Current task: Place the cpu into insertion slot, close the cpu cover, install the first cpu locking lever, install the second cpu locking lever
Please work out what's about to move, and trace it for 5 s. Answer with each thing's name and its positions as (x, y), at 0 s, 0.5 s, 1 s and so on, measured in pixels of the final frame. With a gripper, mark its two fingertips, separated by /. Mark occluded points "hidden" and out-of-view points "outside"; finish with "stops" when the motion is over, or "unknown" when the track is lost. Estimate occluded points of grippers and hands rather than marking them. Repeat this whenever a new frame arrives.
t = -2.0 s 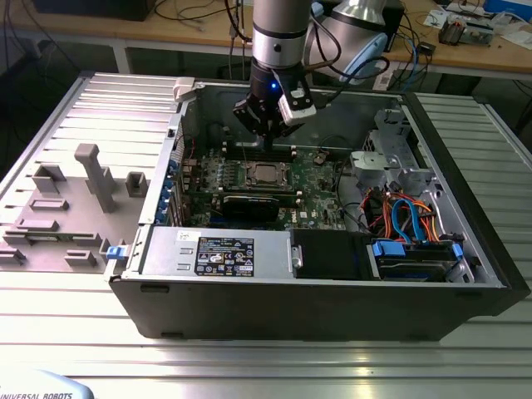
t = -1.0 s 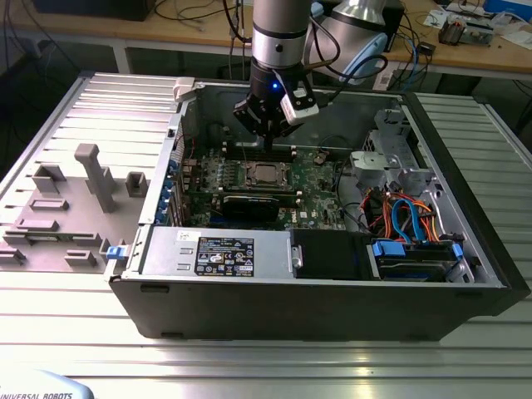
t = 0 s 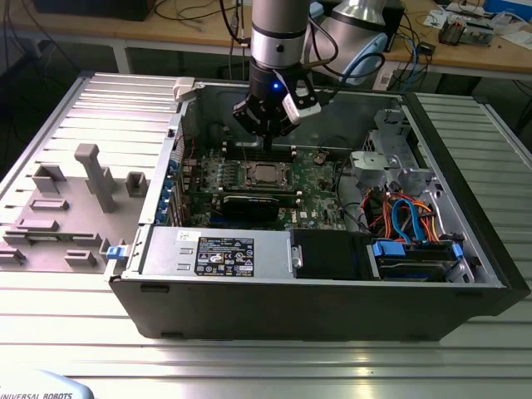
gripper: (266, 151)/(266, 150) (266, 150)/(265, 150) (265, 150)/(265, 150) (265, 150)/(265, 150) (263, 150)/(263, 150) (256, 150)/(256, 150) (242, 151)/(242, 151) (230, 150)/(230, 150) (230, 147)/(230, 147) (232, 144)/(231, 144) (236, 143)/(236, 143)

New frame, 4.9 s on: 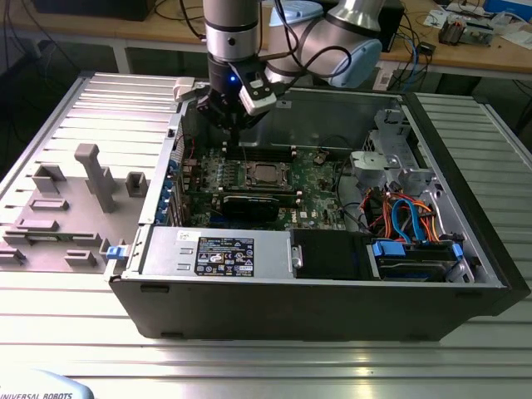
metal CPU locking lever: (244, 154) (246, 153) (251, 152) (258, 153) (261, 154) stops
gripper: (235, 143)/(235, 143) (240, 143)/(240, 143) (244, 144)/(244, 144) (247, 144)/(246, 144) (248, 144)/(248, 144) (248, 144)/(248, 144) (248, 144)/(248, 144) (248, 141)/(248, 141) (248, 142)/(248, 142) (252, 145)/(251, 145) (252, 146)/(252, 146)

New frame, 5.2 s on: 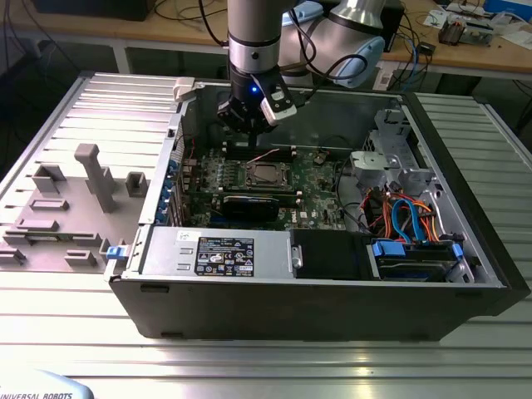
gripper: (252, 146)/(252, 146) (252, 146)/(252, 146) (252, 146)/(252, 146) (256, 147)/(255, 147) (260, 149)/(260, 149) (263, 150)/(262, 150) stops

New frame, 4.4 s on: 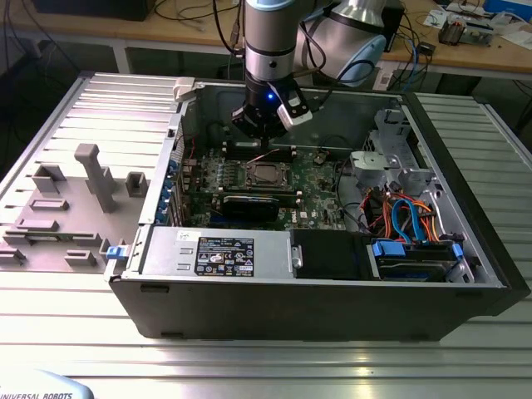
gripper: (263, 150)/(263, 150) (264, 151)/(264, 151) (269, 152)/(269, 152) (272, 153)/(271, 153) (274, 155)/(273, 155) (274, 156)/(274, 156) stops

